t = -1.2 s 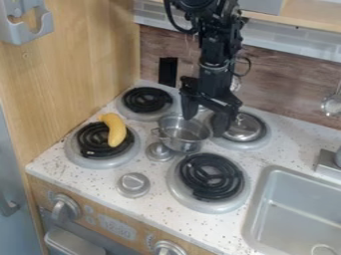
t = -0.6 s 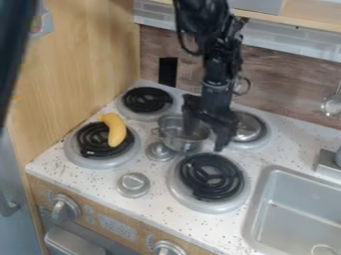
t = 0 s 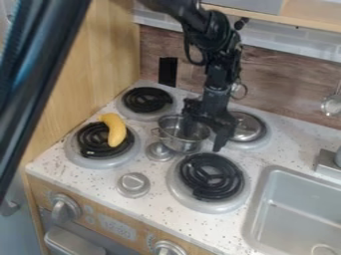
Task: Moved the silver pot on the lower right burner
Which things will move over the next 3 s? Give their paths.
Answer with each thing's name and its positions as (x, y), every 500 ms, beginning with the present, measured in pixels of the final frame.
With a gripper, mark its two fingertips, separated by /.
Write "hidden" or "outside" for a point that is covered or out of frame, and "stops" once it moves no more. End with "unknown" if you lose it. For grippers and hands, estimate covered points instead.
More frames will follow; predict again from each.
silver pot: (183, 134) (182, 132) (176, 124) (172, 119) (191, 141) (211, 162) (208, 165)
black robot gripper: (186, 137)/(216, 152) (181, 138)/(207, 152) (188, 131)/(203, 139) (193, 127)/(199, 131) (213, 152)/(219, 156) (232, 175)/(239, 180) (225, 179)/(235, 188)

